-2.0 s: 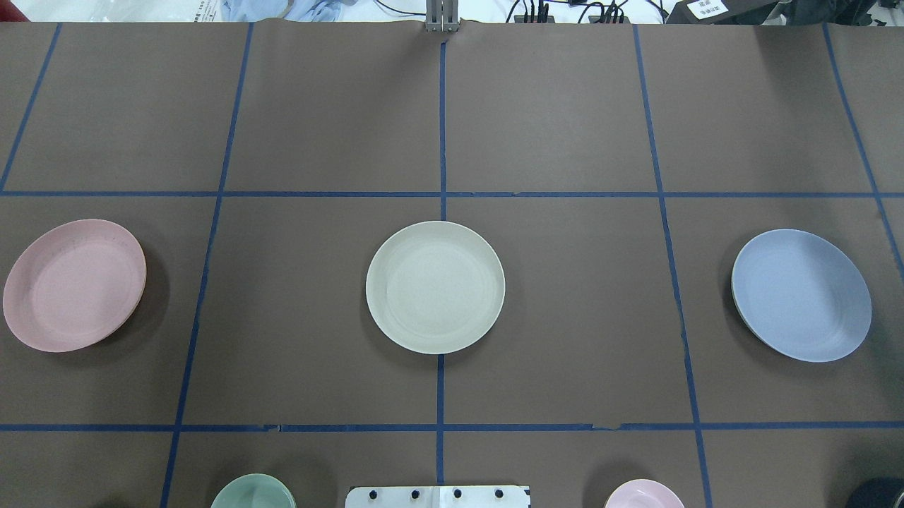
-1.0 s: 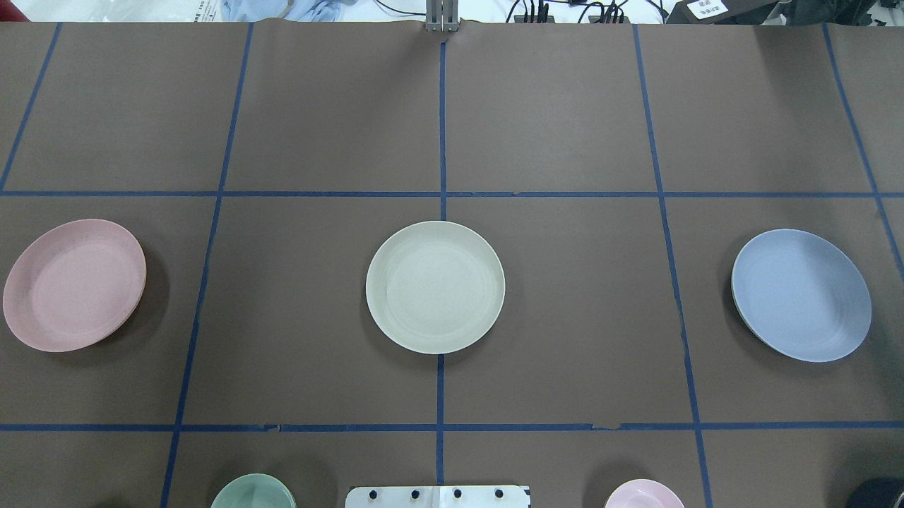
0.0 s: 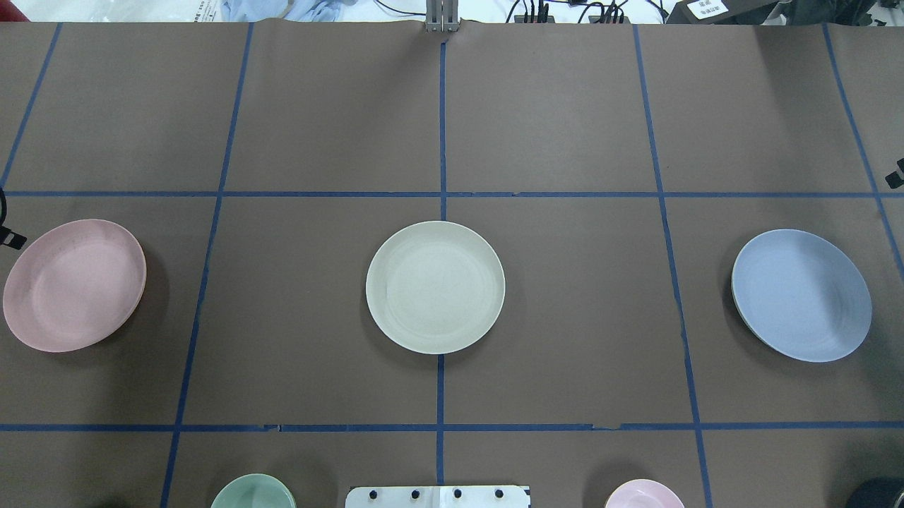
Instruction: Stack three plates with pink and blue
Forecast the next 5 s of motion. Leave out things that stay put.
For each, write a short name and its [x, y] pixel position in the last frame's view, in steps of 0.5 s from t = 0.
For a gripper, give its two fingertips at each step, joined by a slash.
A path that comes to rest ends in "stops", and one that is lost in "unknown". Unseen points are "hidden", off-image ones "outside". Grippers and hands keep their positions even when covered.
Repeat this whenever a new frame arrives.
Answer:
pink plate: [75, 285] [75, 285] [75, 285] [104, 273] [204, 257] [364, 268] [411, 280] [435, 286] stops
blue plate: [801, 295] [801, 295] [801, 295] [801, 295] [801, 295] [801, 295] [801, 295] [801, 295] [801, 295] [801, 295] [784, 284]
robot's left gripper: outside/[19, 243] outside/[27, 258] [10, 256]/[34, 266] [38, 274]/[40, 274] [130, 250]/[132, 249] [307, 270]/[309, 269] [363, 277]/[366, 277] [351, 274]/[385, 268] [335, 252]/[380, 242] [333, 247]/[377, 238] [331, 245]/[376, 236]
robot's right gripper: [885, 186]/outside [878, 187]/outside [876, 188]/outside [875, 187]/outside [872, 186]/outside [866, 187]/outside [864, 188]/[903, 177] [840, 200]/[880, 190] [820, 250]/[859, 244] [826, 271]/[860, 265] [840, 278]/[844, 277]

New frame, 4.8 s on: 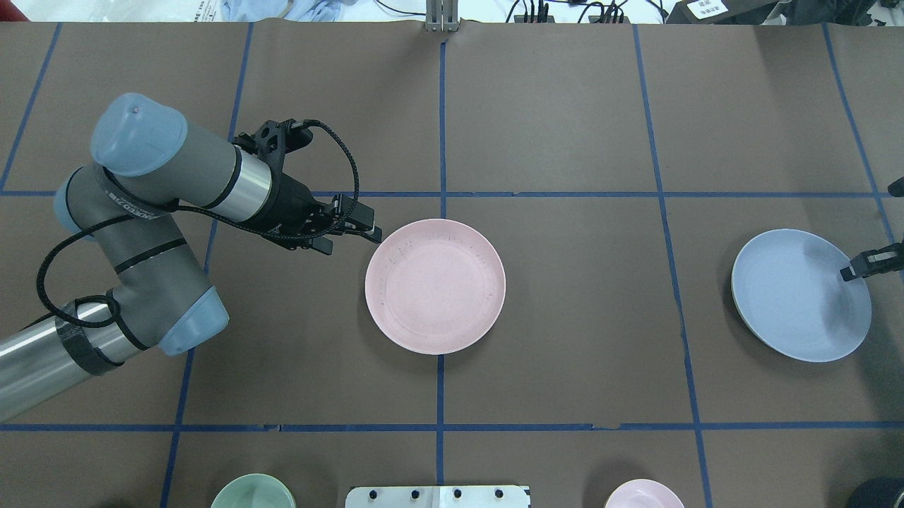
blue plate: [801, 295] [758, 266] [713, 239] [540, 251] [452, 278] [442, 286] [439, 285] stops
robot's left gripper: [332, 247]/[376, 237] [329, 241]/[374, 231] [304, 205]/[348, 192] [274, 170]/[317, 156] [272, 163]/[314, 149] [273, 162]/[316, 148] [273, 162]/[315, 148] [271, 164]/[313, 149] [223, 174]/[264, 169] [89, 158]/[130, 169] outside/[0, 144]
robot's right gripper: [837, 278]/[850, 276] [837, 279]/[839, 279] [769, 237]/[771, 237] [582, 244]/[585, 245] [513, 290]/[515, 291] [509, 296]/[511, 297] [497, 287]/[499, 287] [494, 279]/[515, 286] [586, 251]/[630, 266] [751, 208]/[799, 209] [875, 176]/outside

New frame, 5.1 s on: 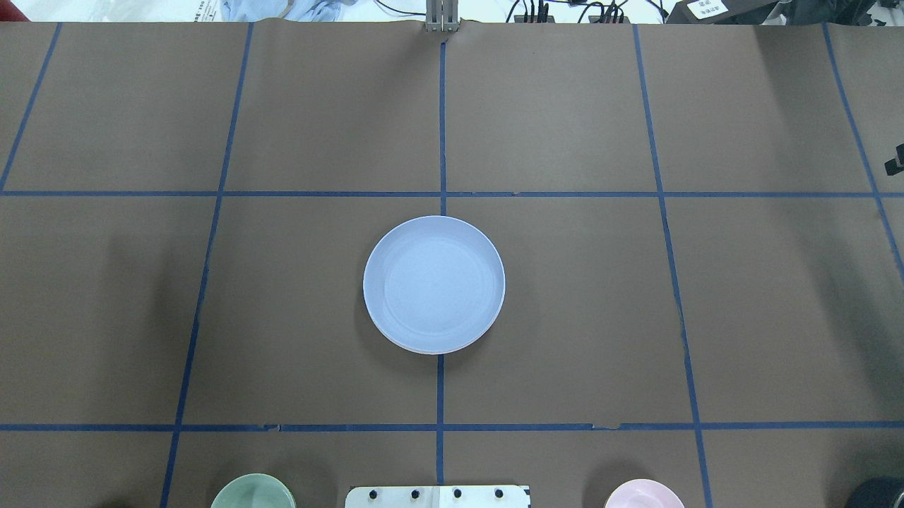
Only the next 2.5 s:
robot's right gripper: [885, 172]/outside [900, 152]/outside stops

